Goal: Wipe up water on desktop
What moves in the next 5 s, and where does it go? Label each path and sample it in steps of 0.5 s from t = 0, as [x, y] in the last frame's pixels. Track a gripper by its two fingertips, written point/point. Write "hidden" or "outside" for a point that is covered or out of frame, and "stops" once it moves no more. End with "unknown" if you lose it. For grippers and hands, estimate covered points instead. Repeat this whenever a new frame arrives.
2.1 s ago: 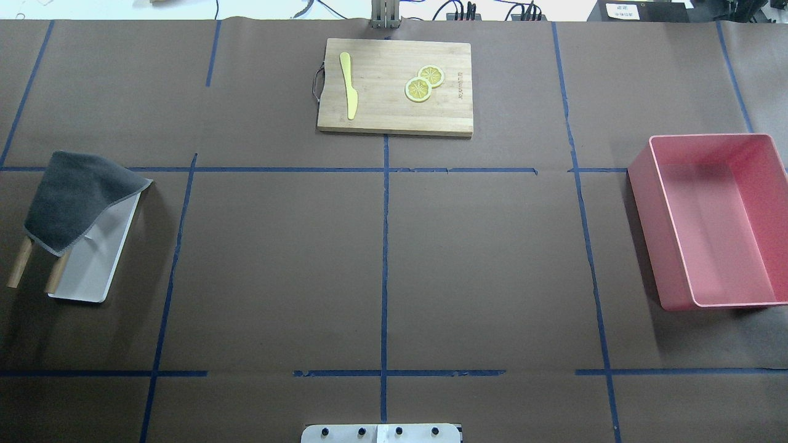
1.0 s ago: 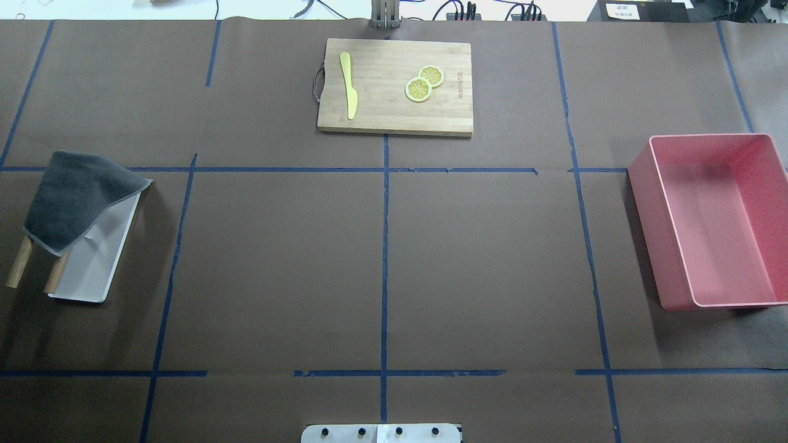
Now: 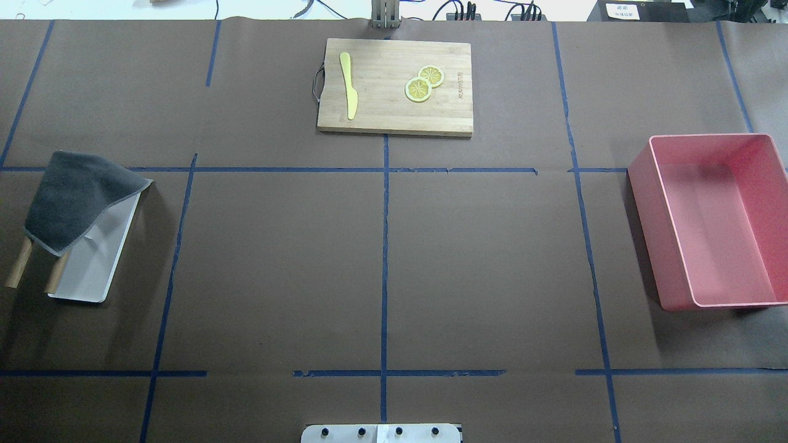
grey and pink cloth: [79, 199] [79, 199] [80, 199] [83, 195] [87, 178] [119, 163] [234, 165] [324, 190] [375, 211] [397, 228] [408, 236]
robot's left gripper: outside [11, 183]/[56, 188] [34, 185]/[69, 188] [50, 187]/[57, 187] [52, 182]/[53, 182] [98, 142]/[100, 142] [219, 147]/[220, 146] [317, 166]/[318, 166] [374, 189]/[375, 188] [401, 210]/[402, 209] [420, 217]/[421, 217]
robot's right gripper: outside outside outside outside outside [777, 193]/outside [678, 183]/[714, 178] [567, 185]/[605, 177] [472, 212]/[513, 196] [424, 244]/[469, 224] [405, 253]/[451, 229]

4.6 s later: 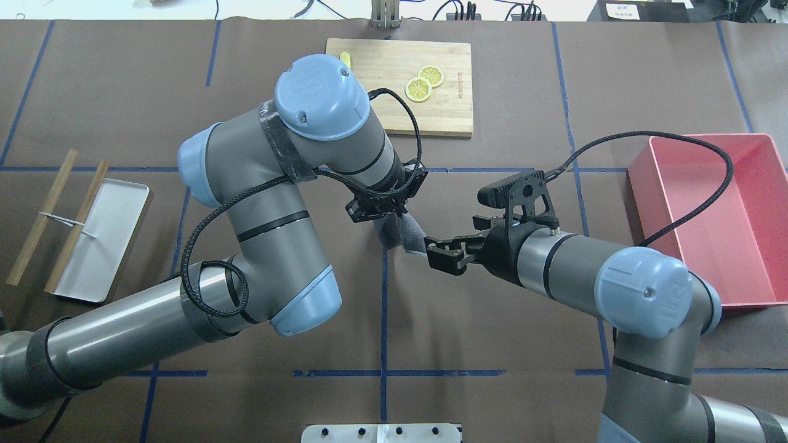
grey and pink cloth: [401, 231] [409, 237] [415, 242] [418, 239] [434, 227] [505, 254] [544, 294] [480, 301] [499, 291] [543, 284] [502, 282]
robot's left gripper: [406, 212]/[407, 211] [422, 217]/[423, 217] [425, 217]/[427, 216] [424, 218]/[428, 216] [393, 195]/[426, 171] [301, 163]/[351, 136] [213, 139]/[265, 125] [116, 122]/[171, 124] [34, 99]/[93, 115] outside/[54, 110] outside/[43, 109]
robot's right gripper: [418, 247]/[463, 226] [405, 253]/[450, 230] [409, 255]/[444, 237] [435, 242]/[437, 241] [451, 244]/[453, 243] [520, 271]/[522, 270] [553, 300]/[556, 300] [461, 292]/[463, 292] [487, 281]/[490, 281] [574, 281]/[576, 281] [489, 272]/[491, 272]

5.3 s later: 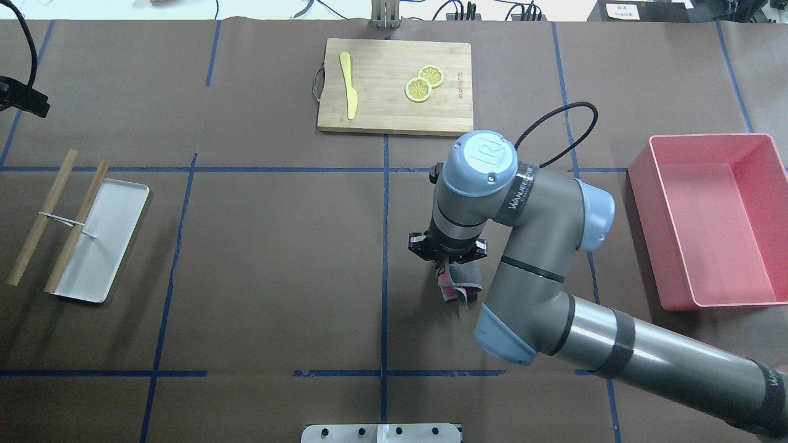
grey and pink cloth: [459, 277] [497, 271] [536, 264] [562, 262] [515, 275] [429, 267] [527, 219] [682, 204] [760, 204] [765, 211] [729, 231]
robot's left gripper: outside/[42, 109] outside/[47, 114] outside/[46, 114] outside/[43, 111] outside/[40, 108] outside/[35, 105] outside/[34, 106] outside/[31, 109] outside/[28, 112] outside/[28, 113] outside
robot's right gripper: [439, 267]/[441, 267] [407, 261]/[409, 261] [492, 259]/[494, 260] [554, 271]/[556, 271] [488, 271]/[491, 272] [411, 258]/[413, 258] [515, 206]/[518, 207] [681, 204]/[684, 204] outside outside outside

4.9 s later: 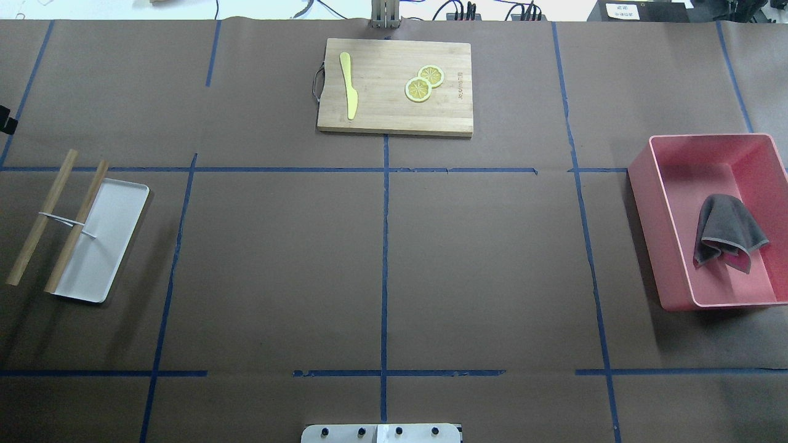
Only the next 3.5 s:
robot's left gripper: outside/[10, 127] outside outside outside outside outside stops

